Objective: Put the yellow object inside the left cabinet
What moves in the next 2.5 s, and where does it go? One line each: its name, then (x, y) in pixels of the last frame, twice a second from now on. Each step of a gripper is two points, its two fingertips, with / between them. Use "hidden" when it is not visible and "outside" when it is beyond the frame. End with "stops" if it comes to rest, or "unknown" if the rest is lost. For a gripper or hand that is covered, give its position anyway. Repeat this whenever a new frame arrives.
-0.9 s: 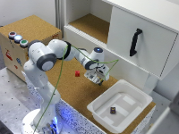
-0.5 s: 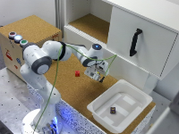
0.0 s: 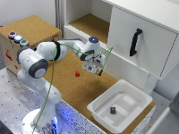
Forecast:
small yellow block: (100, 73) (96, 63) (93, 52) (96, 43) (100, 38) (102, 37)
gripper: (96, 67)/(93, 66) (91, 58)/(87, 57) (87, 47)/(84, 46) (90, 39)/(86, 38) (95, 34)/(91, 33) (97, 33)/(94, 32)

